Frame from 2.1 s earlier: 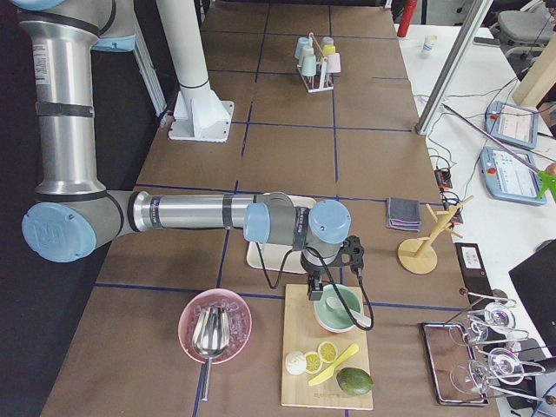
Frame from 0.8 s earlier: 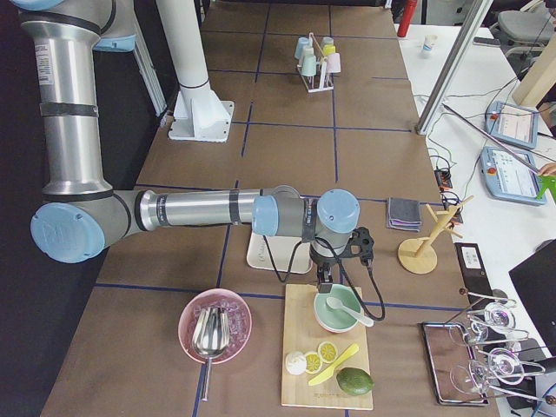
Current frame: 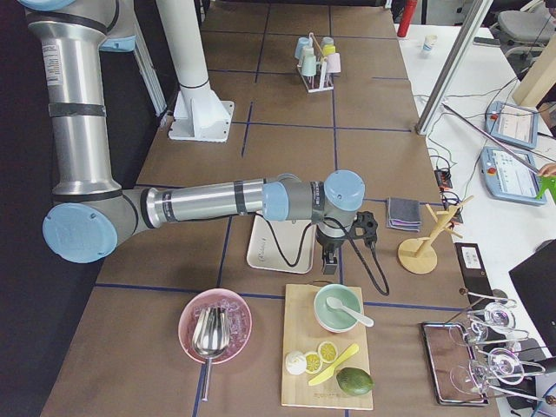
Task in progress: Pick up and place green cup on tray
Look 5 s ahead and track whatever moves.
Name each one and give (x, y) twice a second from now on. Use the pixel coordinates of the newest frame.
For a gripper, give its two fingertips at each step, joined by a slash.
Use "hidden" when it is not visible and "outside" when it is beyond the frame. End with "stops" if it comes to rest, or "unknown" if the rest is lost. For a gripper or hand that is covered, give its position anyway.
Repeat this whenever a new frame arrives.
cream rectangular tray: (283, 232) (283, 232) (283, 232) (283, 232) (283, 232) (283, 232) (283, 232) (285, 228) (291, 213) (297, 197) (298, 167)
robot's right gripper: (321, 238)/(323, 267) (299, 237)/(298, 264) (289, 240)/(285, 266) (282, 247)/(278, 272) (278, 256)/(274, 278) (277, 260)/(274, 276) (276, 259)/(273, 275) (275, 266)/(274, 270) (277, 262)/(277, 263) (288, 232)/(288, 233) (306, 188)/(306, 190)

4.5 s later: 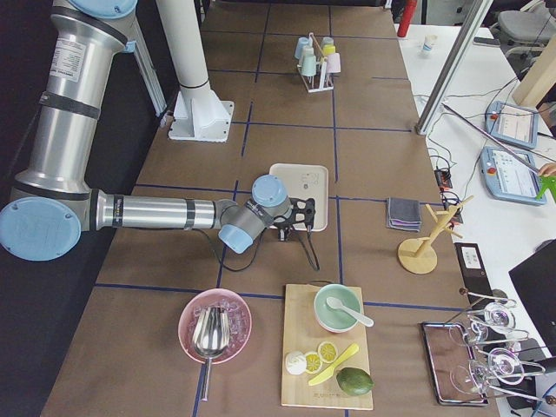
cream rectangular tray: (297, 196) (298, 166) (298, 136) (296, 120) (291, 122) stops
robot's left gripper: outside outside outside outside outside outside outside outside outside outside/(298, 10) (309, 15)/(293, 20)
robot's right gripper: (288, 231)/(288, 232) (306, 187)/(306, 189) (304, 153)/(304, 154) (289, 141)/(289, 142) (286, 140)/(286, 141) (288, 132)/(288, 144) (297, 125)/(294, 143) (307, 132)/(306, 149) (314, 149)/(317, 166) (318, 167)/(322, 187) (320, 177)/(324, 198)

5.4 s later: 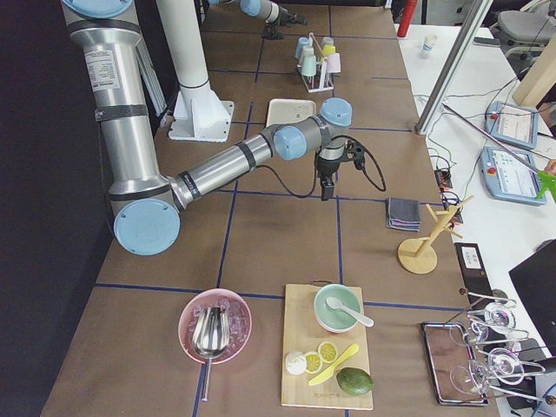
robot's left gripper: (305, 28)/(292, 28) (305, 48)/(293, 43) (305, 59)/(294, 52) (307, 64)/(297, 57) (311, 69)/(300, 62) stops

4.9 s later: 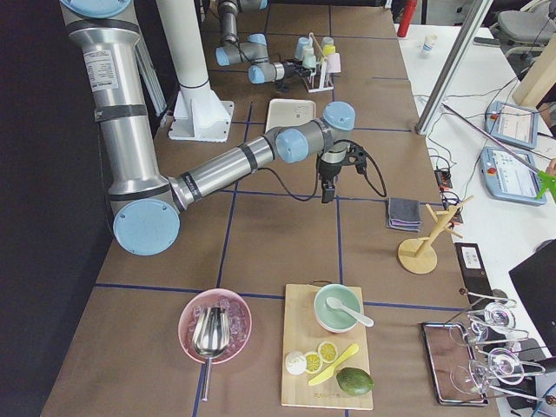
green cup: (309, 65) (309, 65) (310, 65) (311, 62) (312, 59) (312, 55) (312, 51) (312, 46) (313, 40) (310, 41) (306, 43)
robot's left gripper: (314, 69)/(305, 62) (315, 69)/(304, 62) (315, 70)/(304, 62) (316, 67)/(308, 62) (318, 65)/(310, 60) (317, 60)/(310, 55) (317, 56)/(309, 51) (317, 51)/(309, 47) (319, 39)/(311, 37) (318, 28)/(309, 31) (313, 38)/(303, 48)

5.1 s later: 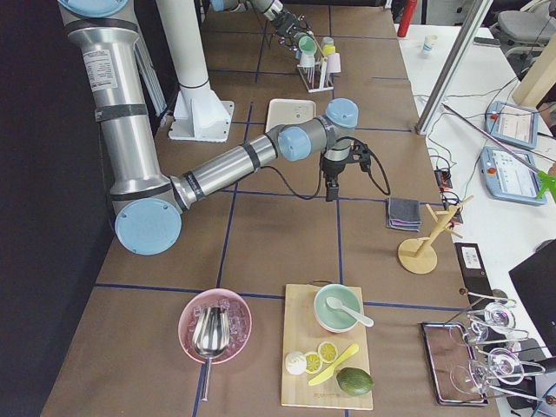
green cup: (305, 43) (307, 62) (310, 81) (309, 93) (304, 98) (299, 103) (297, 105) (298, 106) (298, 107) (302, 115) (302, 118)
robot's left gripper: (313, 39)/(303, 50) (313, 57)/(304, 68) (318, 81)/(309, 89) (313, 95)/(305, 101) (302, 102)/(293, 107) (303, 102)/(294, 108) stops
robot's right gripper: (326, 178)/(329, 200) (329, 179)/(332, 201) (336, 193)/(340, 217) (337, 216)/(341, 243) (335, 222)/(339, 250) stops

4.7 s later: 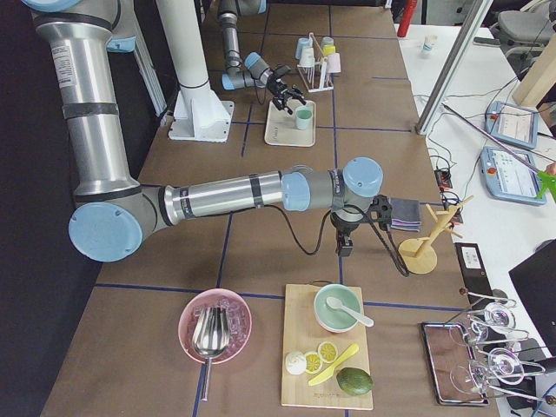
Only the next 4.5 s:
robot's left gripper: (306, 104)/(293, 113) (306, 100)/(294, 109) (313, 85)/(300, 94) (317, 70)/(304, 78) (317, 48)/(305, 56) (323, 30)/(311, 37) (326, 13)/(316, 21) outside/(316, 8) outside outside
robot's right gripper: (336, 222)/(339, 250) (336, 222)/(339, 250) (336, 223)/(340, 251) (339, 224)/(343, 253) (341, 229)/(345, 259) (331, 246)/(333, 276) (324, 252)/(325, 282) stops

